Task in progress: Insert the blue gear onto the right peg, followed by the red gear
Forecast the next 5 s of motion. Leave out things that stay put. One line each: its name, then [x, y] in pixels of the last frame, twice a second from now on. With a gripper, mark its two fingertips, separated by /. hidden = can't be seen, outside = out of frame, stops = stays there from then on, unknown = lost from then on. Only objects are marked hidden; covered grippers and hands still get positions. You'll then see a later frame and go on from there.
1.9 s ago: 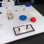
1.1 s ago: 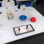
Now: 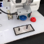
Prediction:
blue gear: [23, 18] [23, 18] [24, 18] [25, 16] [26, 16] [28, 17] [29, 22] [29, 25] [28, 25] [28, 26] [28, 27]
robot gripper: [19, 19]/[29, 17] [19, 20]/[29, 18] [20, 19]/[27, 18] [21, 18]/[28, 17] [22, 17]/[30, 16] [24, 19]/[32, 17] [25, 24]/[34, 22] [24, 27]/[33, 25] [24, 27]/[33, 25] [24, 28]/[33, 26] [23, 27]/[34, 25]

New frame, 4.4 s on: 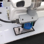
blue gear: [28, 26] [28, 27] [27, 27] [27, 28] stops
red gear: hidden hidden hidden [33, 20] [33, 20] [33, 20] [33, 19] [35, 19] [36, 18] [36, 17] [35, 17]
robot gripper: [24, 28]/[32, 26] [23, 27]/[33, 25] [23, 26]/[35, 24] [23, 26]/[36, 23] [26, 24]/[37, 22] [28, 22]/[39, 20] [30, 21]/[40, 19] [32, 21]/[40, 19] [33, 20]/[39, 18] [34, 19]/[39, 18] [32, 19]/[38, 18]

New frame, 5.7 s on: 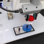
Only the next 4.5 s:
red gear: [31, 18] [30, 23] [28, 25] [29, 24] [28, 25] [28, 25] [28, 26] [28, 26] [27, 27] [27, 27]
robot gripper: [28, 21]/[34, 20] [27, 26]/[33, 24] [25, 27]/[32, 26] [26, 26]/[32, 25] [25, 27]/[31, 26] [25, 28]/[31, 26] [25, 28]/[31, 26] [23, 29]/[32, 27] [21, 30]/[33, 27] [24, 27]/[37, 25]

